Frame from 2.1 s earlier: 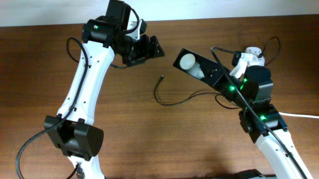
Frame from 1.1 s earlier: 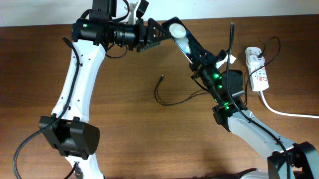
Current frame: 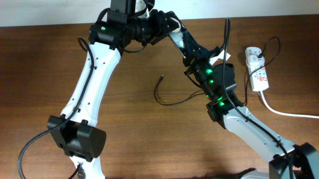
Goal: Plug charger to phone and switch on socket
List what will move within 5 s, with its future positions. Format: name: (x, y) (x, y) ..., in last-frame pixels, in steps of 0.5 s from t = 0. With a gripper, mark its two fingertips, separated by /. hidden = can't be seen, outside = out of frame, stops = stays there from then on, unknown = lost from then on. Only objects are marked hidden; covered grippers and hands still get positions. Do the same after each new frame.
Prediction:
black Galaxy phone: (181, 37) (181, 36) (180, 35) (172, 36) (142, 44) (127, 58) (116, 62) (113, 59) stops
robot's left gripper: (171, 31)/(177, 25) (171, 28)/(177, 23) (172, 25)/(174, 24) (172, 24)/(173, 24) (132, 36)/(133, 36) (122, 49)/(123, 49) (113, 54)/(113, 54) (110, 51)/(110, 50) stops
robot's right gripper: (184, 40)/(184, 40) (183, 40)/(183, 40) (183, 38)/(182, 39) (176, 38)/(170, 55) (165, 72)/(173, 90) (172, 106)/(189, 113) (180, 101)/(195, 102) (157, 71)/(168, 73) (154, 79)/(160, 81) (157, 81)/(162, 82) (155, 83)/(155, 83)

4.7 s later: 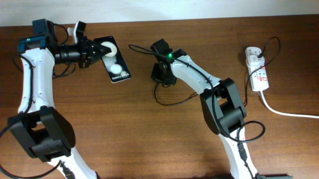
black Galaxy phone: (113, 59) (113, 59) (114, 60) (127, 63) (135, 55) stops
black charging cable: (215, 93) (214, 91) (212, 88) (228, 88) (222, 88) (209, 91) stops
robot's left gripper: (110, 51)/(110, 50) (110, 51)/(110, 50) (111, 52)/(111, 51) (126, 53)/(126, 53) (134, 45)/(134, 45) (134, 45)/(133, 45) (136, 45)/(136, 45) (136, 45)/(136, 45) (136, 45)/(136, 45) (136, 45)/(136, 45) (132, 44)/(132, 44)
robot's right gripper: (158, 80)/(161, 81) (154, 83)/(154, 83) (154, 74)/(154, 74) (185, 80)/(185, 80) (176, 90)/(176, 90) (148, 94)/(148, 94) (147, 93)/(147, 93) (144, 94)/(144, 94) (144, 95)/(144, 94) (144, 93)/(144, 93) (147, 90)/(147, 90)

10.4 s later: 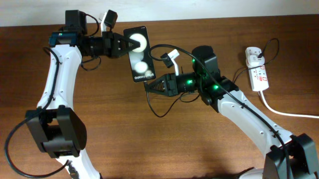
black Galaxy phone: (140, 54) (143, 55) (143, 57) (139, 74) (136, 88) (134, 93) (134, 98) (133, 100) (135, 100) (139, 100) (139, 100)
black charging cable: (208, 90) (209, 90) (208, 91) (207, 95) (207, 99) stops
robot's left gripper: (139, 44)/(139, 44) (145, 46)/(145, 46) (143, 46)/(143, 46) (138, 66)/(138, 65) (134, 81)/(135, 81) (134, 89)/(134, 88) (134, 91)/(134, 91) (133, 94)/(136, 93) (128, 95)/(138, 92) (120, 93)/(134, 89) (70, 52)/(98, 49)
robot's right gripper: (147, 88)/(147, 88) (148, 89)/(148, 89) (150, 85)/(151, 84) (151, 88)/(156, 89) (153, 93)/(159, 94) (150, 96)/(156, 96) (150, 96)/(156, 96) (150, 97)/(157, 97) (150, 97)/(157, 97) (158, 103)/(167, 104) (233, 75)/(233, 75)

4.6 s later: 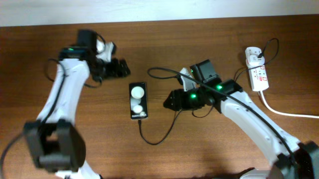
robot's left gripper: (113, 79)/(130, 75) (69, 53)/(98, 49) stops
robot's right gripper: (164, 105)/(174, 105) (263, 71)/(263, 71) (283, 67)/(283, 67) (267, 64)/(267, 64) (263, 65)/(263, 65) (262, 66)/(262, 66) (261, 66)/(261, 66) (260, 67)/(260, 67) (291, 62)/(291, 62) (243, 64)/(244, 64) (228, 82)/(255, 82)

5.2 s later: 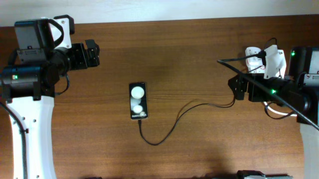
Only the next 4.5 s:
robot's left gripper: (69, 53)/(98, 49) (69, 53)/(98, 49) (69, 53)/(97, 49) (69, 53)/(97, 49) (69, 53)/(97, 49) (69, 56)/(97, 52) (64, 84)/(96, 84) (74, 103)/(104, 105) (79, 108)/(108, 111) (82, 112)/(109, 114)
robot's right gripper: (229, 82)/(256, 82) (235, 81)/(267, 74) (223, 101)/(252, 94) (220, 109)/(246, 105) stops

